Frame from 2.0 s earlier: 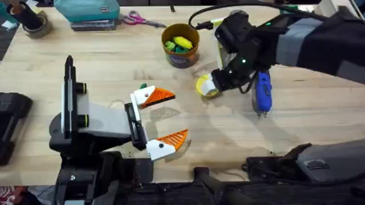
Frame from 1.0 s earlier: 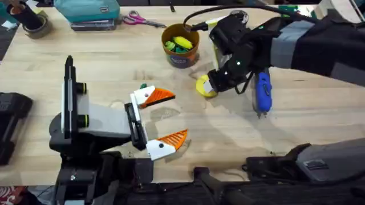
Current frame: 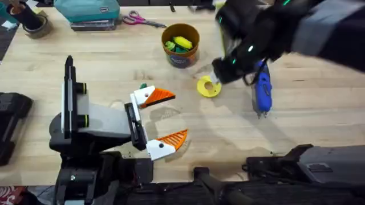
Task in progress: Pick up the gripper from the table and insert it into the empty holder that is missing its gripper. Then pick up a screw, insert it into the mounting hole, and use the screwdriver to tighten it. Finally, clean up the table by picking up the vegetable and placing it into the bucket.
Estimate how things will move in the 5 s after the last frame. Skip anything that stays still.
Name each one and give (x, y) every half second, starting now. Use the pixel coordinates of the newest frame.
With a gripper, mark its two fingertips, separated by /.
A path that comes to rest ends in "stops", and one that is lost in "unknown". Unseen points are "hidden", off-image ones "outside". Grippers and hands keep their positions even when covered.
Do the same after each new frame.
small black screw: hidden (228, 54) (222, 46) hidden hidden hidden hidden hidden hidden hidden hidden
right gripper: (214, 83)/(213, 81) (229, 54)/(228, 52) (223, 46)/(221, 44) (200, 53)/(198, 51) (164, 71)/(163, 69) (159, 79)/(157, 77) (149, 89)/(148, 88) (148, 91)/(146, 89) stops

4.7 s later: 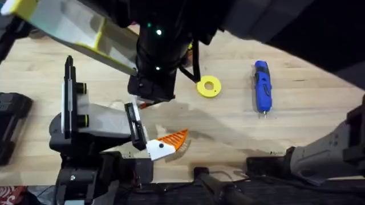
right gripper: (147, 92)/(145, 91) (147, 93)/(145, 91) (147, 93)/(145, 92) (147, 94)/(145, 92) (147, 94)/(145, 92) (147, 95)/(145, 93) (147, 95)/(145, 93) (147, 96)/(145, 94) (147, 98)/(145, 95) (148, 101)/(144, 91) (147, 101)/(141, 85)

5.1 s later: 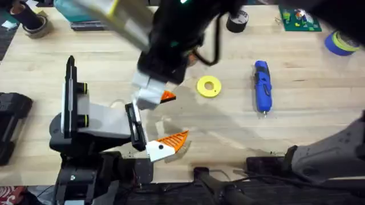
small black screw: hidden (147, 96) (147, 96) (147, 96) (147, 96) (149, 101) (150, 107) (152, 112) stops
left gripper: (176, 98)/(188, 131) (176, 98)/(188, 131) (176, 98)/(188, 131) (176, 98)/(188, 131) (176, 98)/(188, 131) (178, 102)/(186, 125) (180, 107)/(184, 118) (182, 111)/(182, 112) stops
right gripper: (147, 101)/(141, 84) (160, 92)/(157, 76) (186, 97)/(192, 69) (206, 104)/(220, 65) (204, 103)/(218, 65) (220, 95)/(240, 69) (237, 87)/(262, 74) (253, 79)/(285, 78) (247, 80)/(274, 79) (246, 82)/(273, 81) (251, 83)/(271, 81)

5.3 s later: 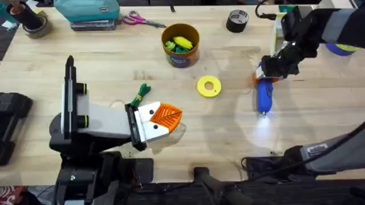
blue electric screwdriver: (265, 88) (277, 53) (260, 10) (192, 2) (160, 15) (139, 30) (123, 40) (123, 42) (127, 46) (122, 48) (122, 51)
right gripper: (256, 83)/(270, 82) (268, 44)/(282, 45) outside outside outside outside (77, 3)/(100, 0) (76, 5)/(100, 0) (98, 27)/(123, 2) (103, 48)/(121, 6) (110, 62)/(123, 16)

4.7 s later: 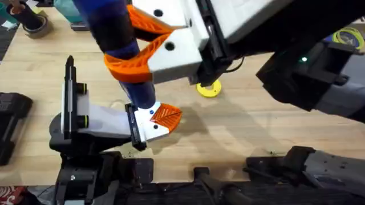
blue electric screwdriver: (120, 50) (123, 52) (121, 55) (122, 57) (123, 59) (124, 60) (125, 61) (126, 62) (127, 63) (127, 64) (124, 52)
right gripper: (105, 56)/(121, 8) (113, 66)/(125, 22) (111, 67)/(121, 25) (111, 68)/(121, 28) (113, 70)/(122, 31) (113, 71)/(122, 32) (114, 72)/(123, 33) (115, 73)/(124, 34) (116, 74)/(125, 35) (116, 75)/(125, 36) (106, 50)/(122, 18)

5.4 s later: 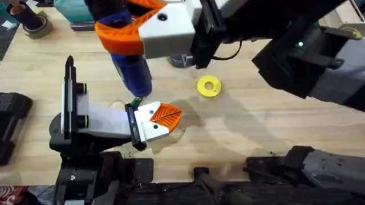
blue electric screwdriver: (121, 40) (175, 38) (228, 36) (245, 50) (251, 62) stops
small black screw: (152, 112) (152, 112) (152, 112) (152, 112) (152, 112) (149, 102) (141, 89) (119, 67) hidden hidden hidden
left gripper: (181, 110)/(182, 112) (181, 110)/(182, 112) (181, 110)/(182, 112) (181, 110)/(182, 112) (181, 110)/(182, 112) (178, 104)/(185, 122) (171, 87)/(186, 118) (152, 61)/(177, 84) (125, 54)/(157, 64) (127, 61)/(141, 69) (120, 84)/(152, 89)
right gripper: (95, 24)/(119, 0) (153, 30)/(172, 6) (211, 36)/(224, 11) (230, 53)/(239, 36) (237, 66)/(244, 55) (234, 74)/(250, 50) (245, 46)/(262, 23) (267, 2)/(285, 0) (281, 43)/(324, 26) (270, 60)/(308, 48) (270, 60)/(308, 48)

